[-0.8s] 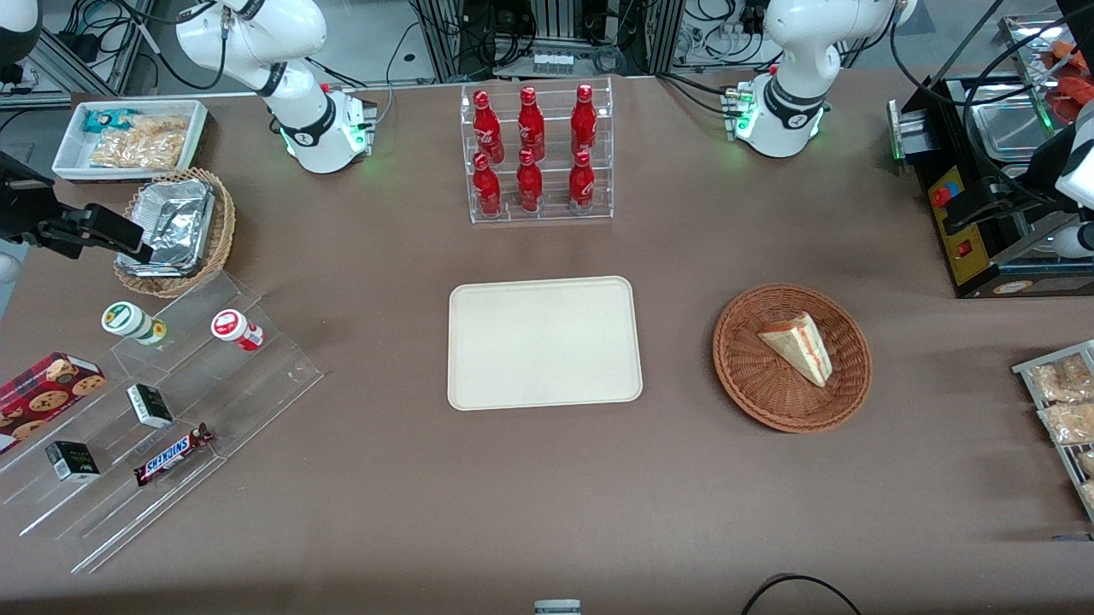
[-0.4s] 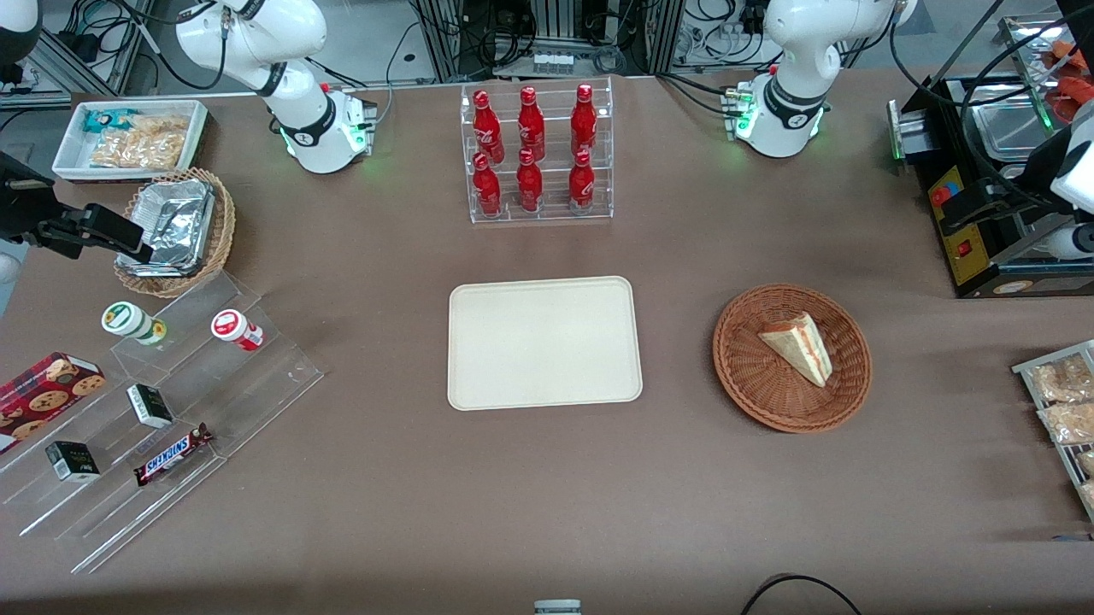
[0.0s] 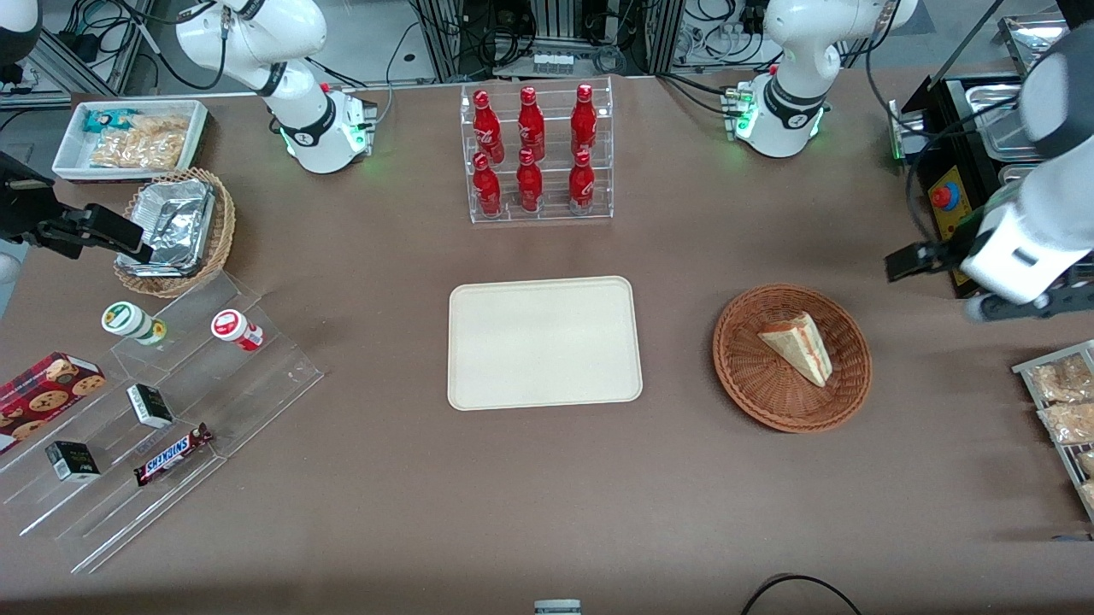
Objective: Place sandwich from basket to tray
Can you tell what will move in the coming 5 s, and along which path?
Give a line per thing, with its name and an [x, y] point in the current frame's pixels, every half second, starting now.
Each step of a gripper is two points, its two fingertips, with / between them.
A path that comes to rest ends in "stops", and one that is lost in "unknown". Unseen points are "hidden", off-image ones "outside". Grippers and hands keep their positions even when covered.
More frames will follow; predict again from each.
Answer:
triangular sandwich: [798, 347] [798, 347] [798, 347] [799, 347] [799, 350] [812, 340] [721, 345] [614, 350] [559, 349] [545, 347] [544, 347]
gripper: [890, 277]/[954, 269] [829, 328]/[877, 311] [800, 334]/[833, 305] [786, 347]/[815, 316] [783, 348]/[801, 329] [806, 332]/[816, 321] [719, 315]/[732, 308] [575, 325]/[586, 322] [548, 328]/[559, 327] [538, 328]/[551, 328] [513, 332]/[558, 331]

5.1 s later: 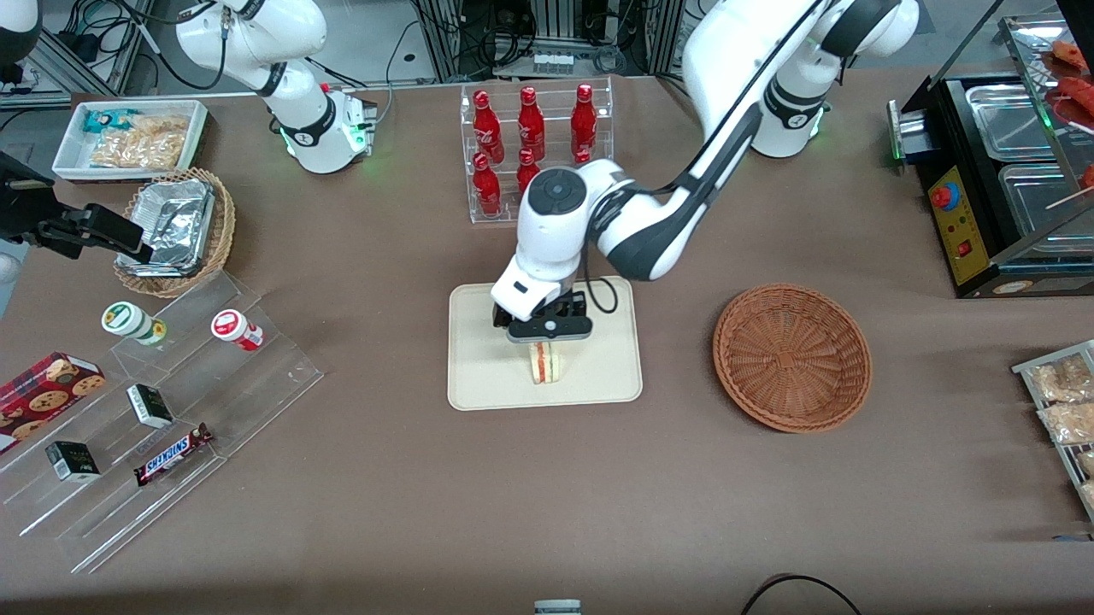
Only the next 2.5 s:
gripper: [512, 334]/[562, 330] [614, 327]/[669, 308] [754, 283]/[816, 261] [849, 244]/[916, 226] [895, 221]/[964, 211] [920, 220]/[991, 212]

